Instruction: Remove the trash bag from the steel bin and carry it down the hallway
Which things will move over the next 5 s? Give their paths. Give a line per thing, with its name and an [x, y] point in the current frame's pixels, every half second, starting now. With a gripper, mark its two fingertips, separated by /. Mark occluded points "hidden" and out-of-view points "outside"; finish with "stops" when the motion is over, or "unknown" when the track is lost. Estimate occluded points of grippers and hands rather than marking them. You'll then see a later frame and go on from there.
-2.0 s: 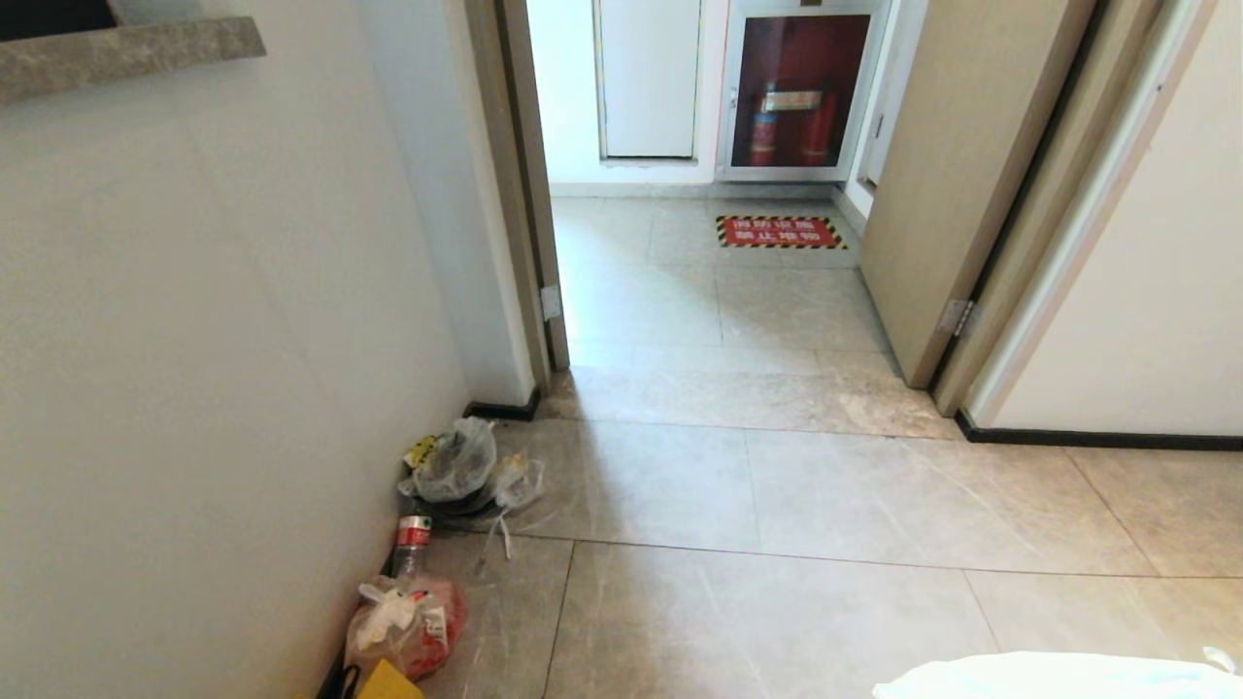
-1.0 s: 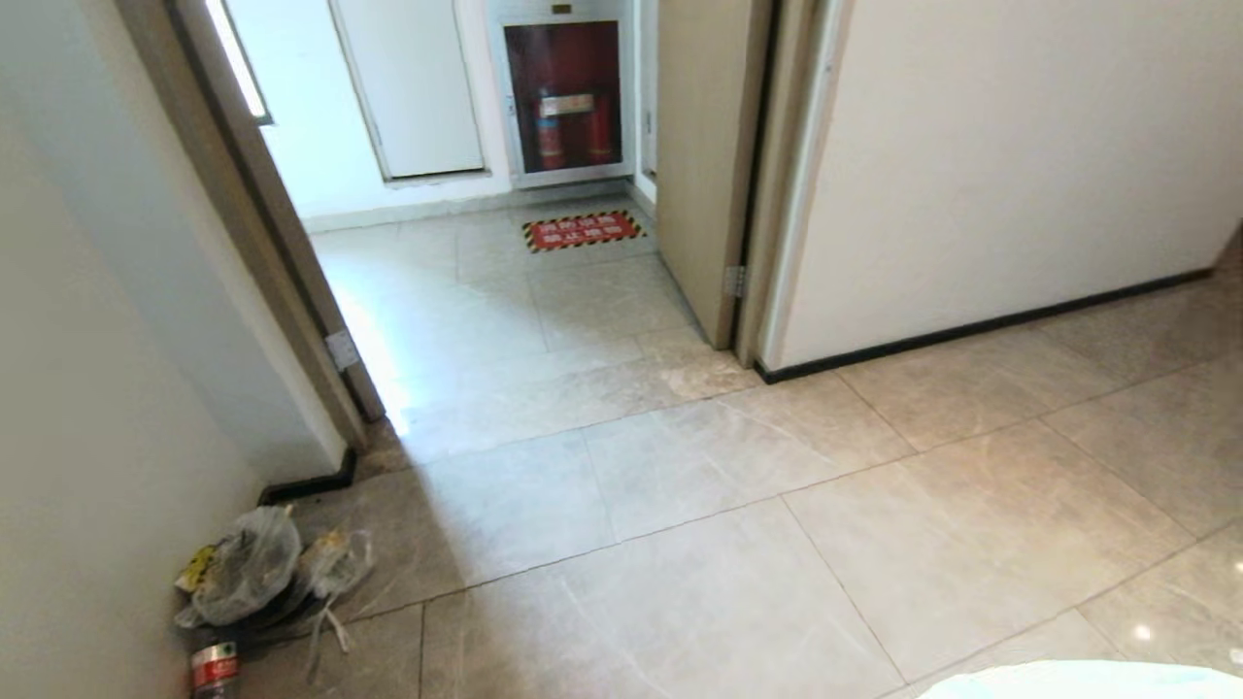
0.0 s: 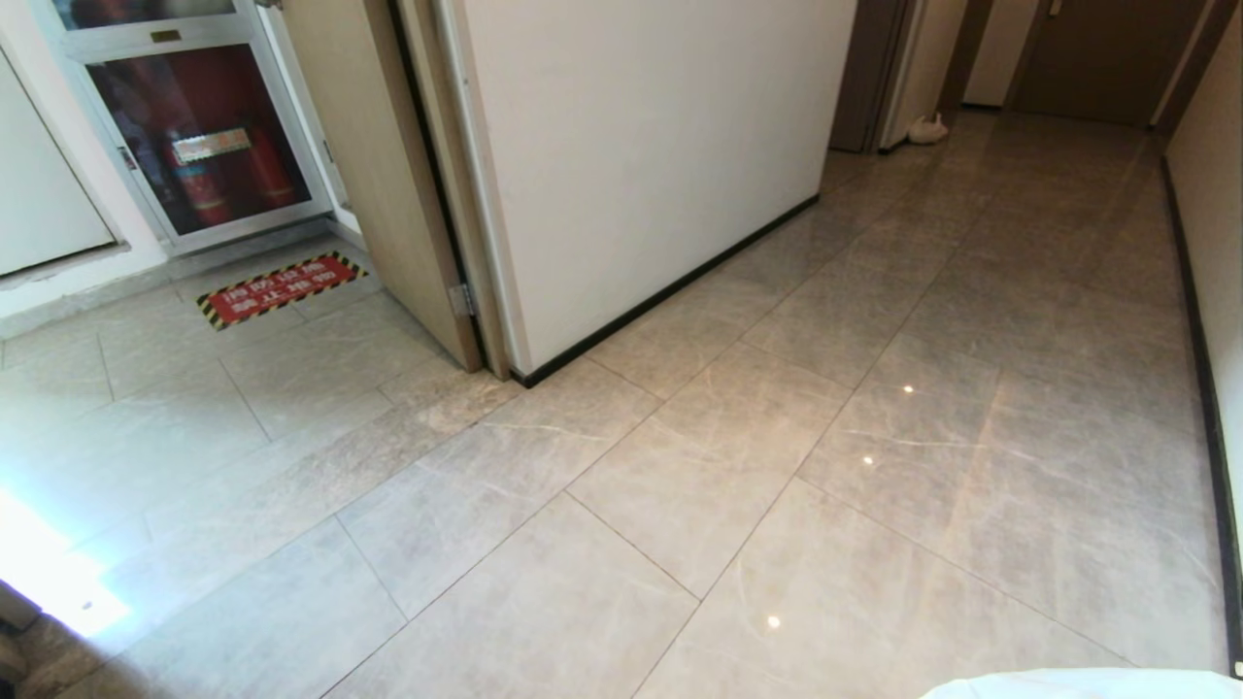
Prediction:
white plastic trash bag with green print: [1078, 689] [1074, 686] [1069, 682] [1059, 671] [1059, 664] [1059, 655] [1062, 630] [1066, 605] [1038, 568] [925, 497] [879, 471]
right gripper: outside outside outside outside outside outside outside outside [1176, 489]/[1185, 484] [990, 450]/[997, 444] [889, 448]/[895, 442]

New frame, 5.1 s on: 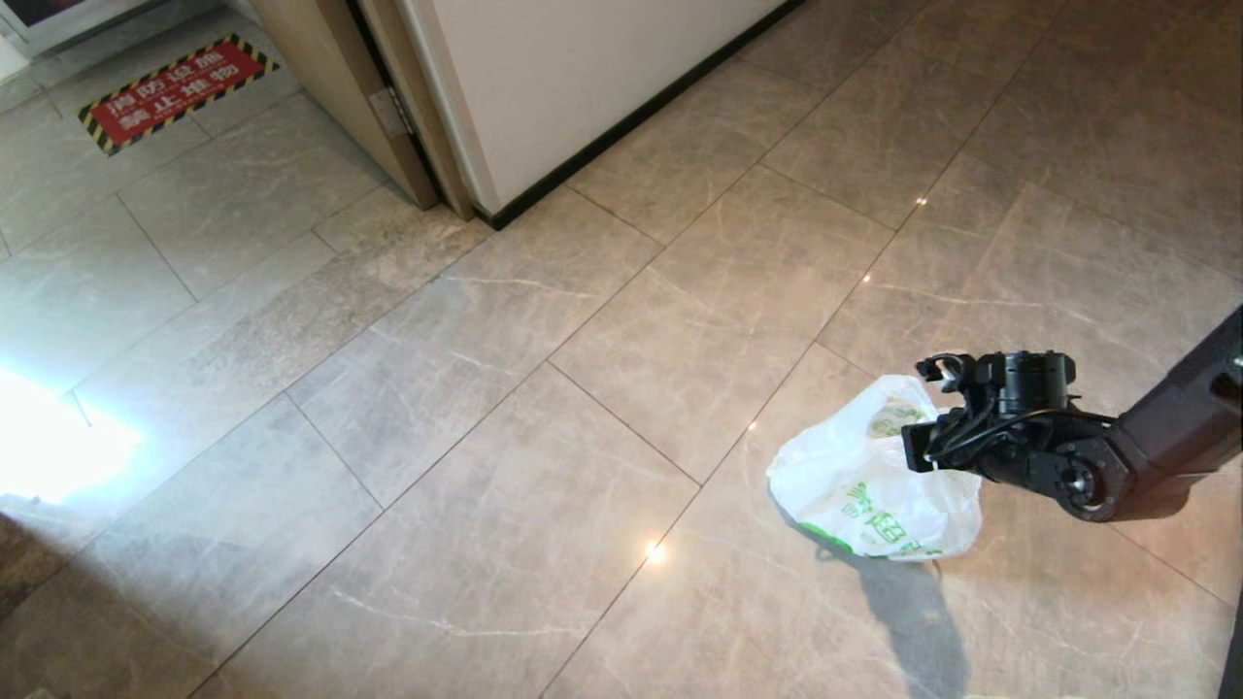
white plastic trash bag with green print: [876, 470] [876, 472] [878, 474] [876, 470] [876, 470] [876, 470] [876, 470] [876, 470] [876, 470] [863, 492] [855, 517]
right gripper: [874, 452]/[880, 447] [859, 449]/[900, 433] [923, 458]/[967, 427] [1013, 513]/[1085, 507] [1101, 652]/[1214, 633] outside outside outside outside outside outside

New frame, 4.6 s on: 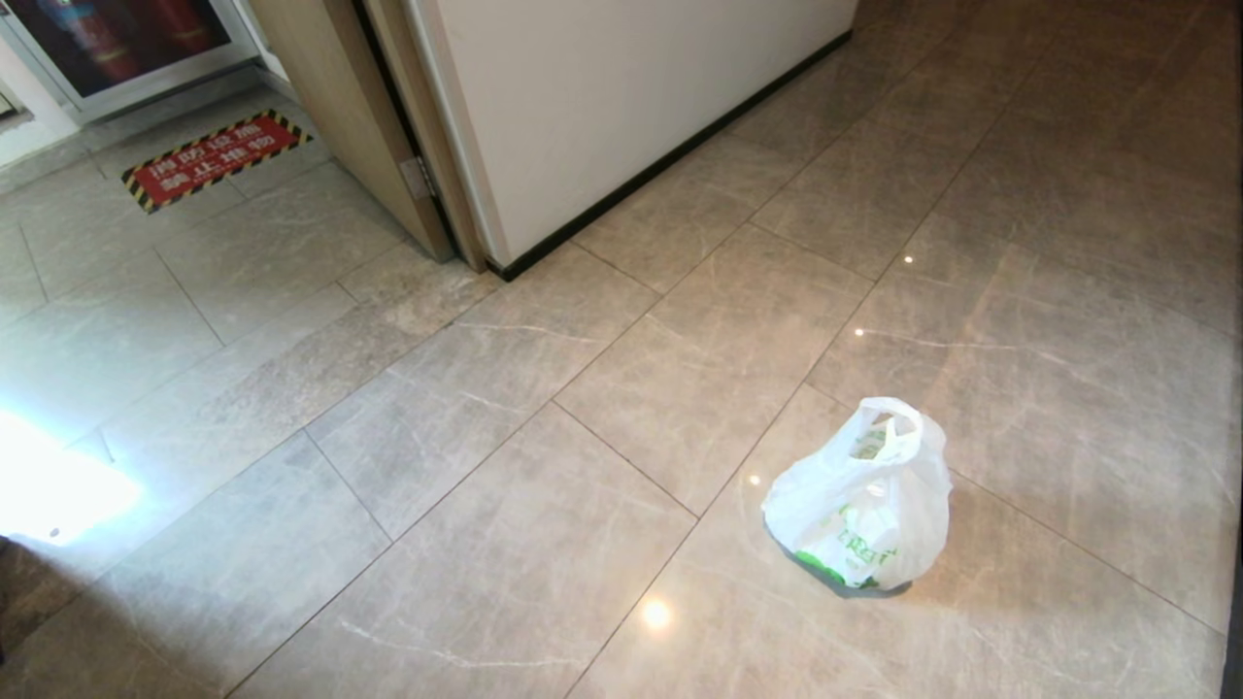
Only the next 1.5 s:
white plastic trash bag with green print: [860, 497] [853, 522] [847, 548] [842, 574]

